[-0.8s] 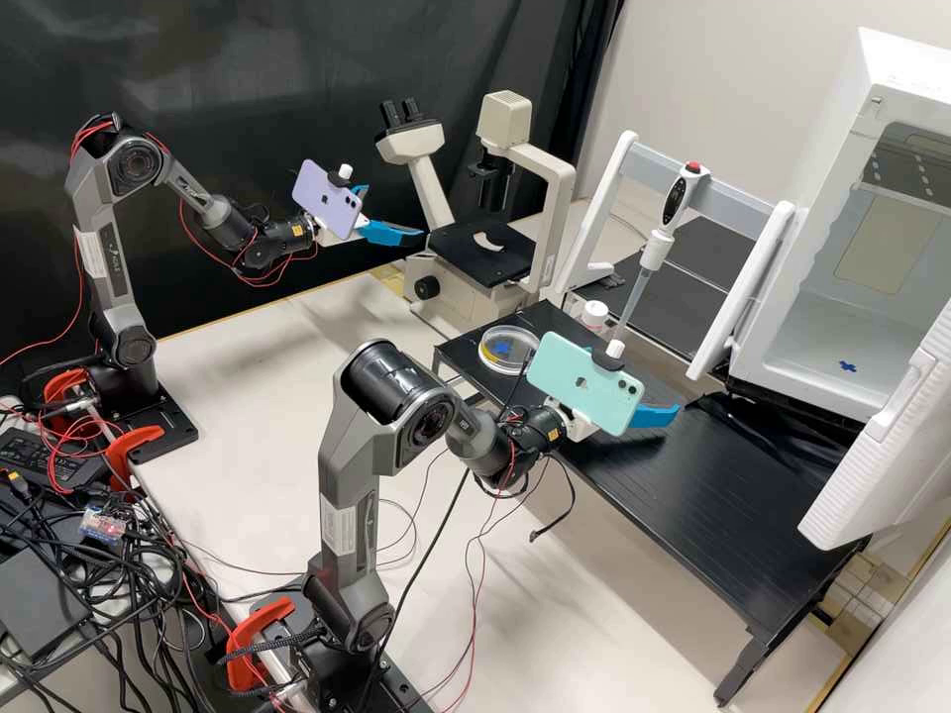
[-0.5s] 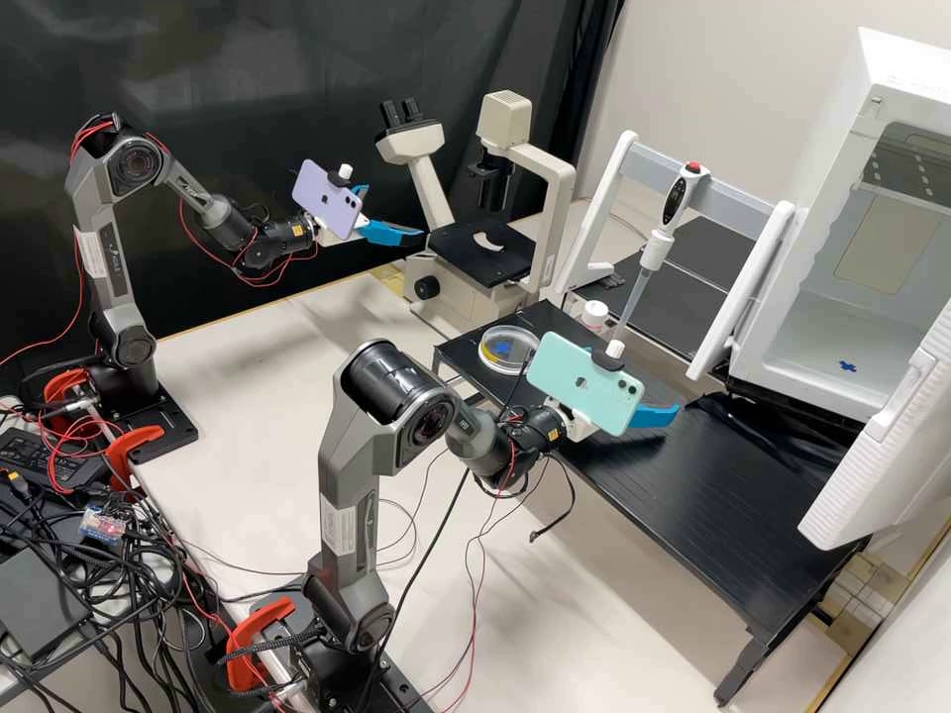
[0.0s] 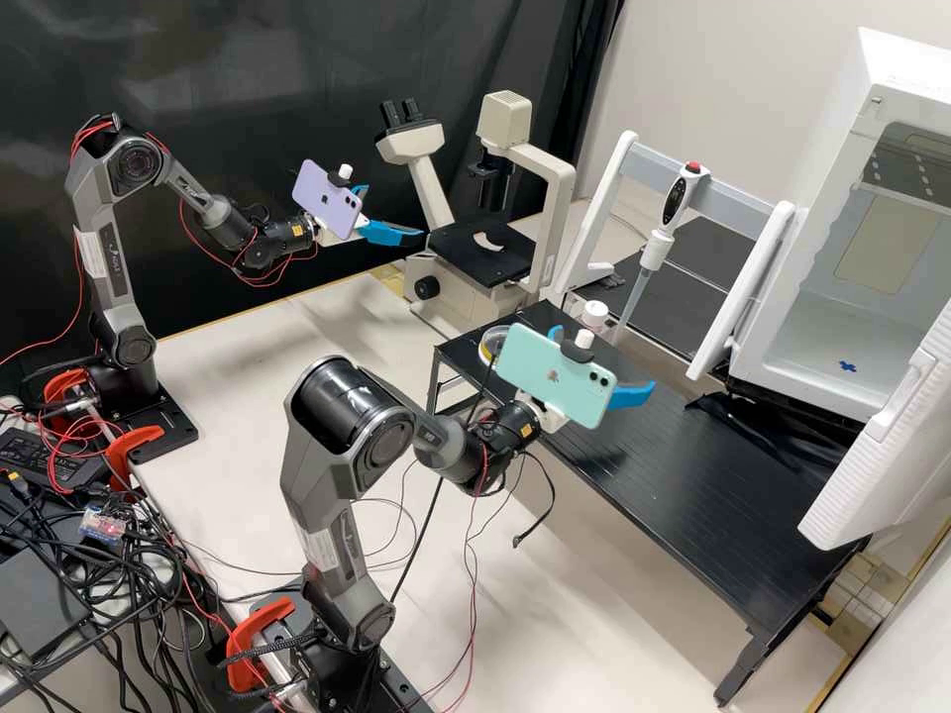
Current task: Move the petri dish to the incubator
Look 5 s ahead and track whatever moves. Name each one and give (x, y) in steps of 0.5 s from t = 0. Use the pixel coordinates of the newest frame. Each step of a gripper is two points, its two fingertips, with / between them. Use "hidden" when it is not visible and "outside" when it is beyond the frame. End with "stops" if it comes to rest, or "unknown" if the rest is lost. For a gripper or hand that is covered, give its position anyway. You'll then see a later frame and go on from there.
clear petri dish: (508, 349) hidden hidden (508, 349) (510, 349) (531, 355) (634, 380) (764, 391) hidden hidden (857, 367)
robot's right gripper: (652, 389)/(562, 331) (574, 354)/(479, 323) (549, 358)/(500, 340) (544, 357)/(495, 340) (544, 355)/(495, 338) (552, 358)/(503, 341) (673, 400)/(624, 366) (829, 414)/(779, 370) (900, 414)/(851, 370) (895, 383)/(847, 345) (915, 403)/(822, 334)

